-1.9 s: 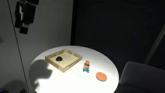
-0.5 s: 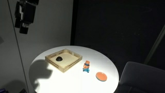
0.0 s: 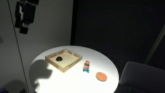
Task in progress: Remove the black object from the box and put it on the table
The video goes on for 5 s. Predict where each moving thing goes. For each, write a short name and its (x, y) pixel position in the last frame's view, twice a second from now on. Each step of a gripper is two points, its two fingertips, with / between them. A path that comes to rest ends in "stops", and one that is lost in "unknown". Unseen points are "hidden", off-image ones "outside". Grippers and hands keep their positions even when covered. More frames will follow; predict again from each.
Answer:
gripper: (23, 34)/(18, 29) (35, 30)/(28, 27) (61, 27)/(50, 26) (68, 34)/(58, 33) (69, 36)/(58, 34) (69, 36)/(58, 35) (66, 38)/(57, 37) (64, 45)/(55, 44) (63, 49)/(54, 48) stops

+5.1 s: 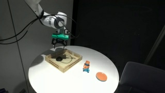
gripper: (63, 49)/(55, 48) (64, 54)/(55, 53) (63, 57)/(55, 57) (63, 58)/(55, 58) (63, 58)/(55, 58) (63, 58)/(55, 59) (63, 59)/(56, 59) (63, 59)/(56, 59) (62, 57)/(56, 58) (62, 55)/(56, 55) (63, 55)/(55, 54)

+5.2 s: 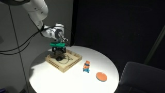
gripper: (63, 56)/(55, 55) (62, 58)/(55, 57) (60, 59)/(56, 58) (59, 58)/(57, 58) (59, 58)/(56, 58) (58, 58)/(58, 58) (59, 57)/(56, 56) (62, 56)/(55, 55) (64, 56)/(56, 55) stops

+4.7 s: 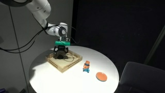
black round object: (60, 57) (60, 57) (60, 57) (60, 57) (60, 56) (59, 53) (59, 49) (59, 48) (59, 48) (60, 52) (61, 57)
gripper: (65, 56)/(57, 56) (65, 56)/(57, 56) (63, 57)/(58, 57) (62, 57)/(59, 57) (61, 56)/(59, 56) (61, 53)/(58, 53) (60, 49)/(58, 49) (60, 48)/(57, 47) (60, 48)/(57, 47) (59, 52)/(57, 51) (60, 57)/(57, 56)

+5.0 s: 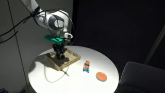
black round object: (61, 57) (59, 64) (59, 72) (66, 73) (70, 75) (71, 78) (71, 80) stops
gripper: (60, 57)/(57, 56) (57, 64)/(55, 63) (56, 72)/(54, 70) (62, 77)/(60, 74) (70, 74)/(68, 72) (71, 78)/(69, 76) (72, 79)/(67, 75) (73, 76)/(65, 70) (70, 65)/(63, 60) (59, 57)/(52, 53) (58, 49)/(50, 46)

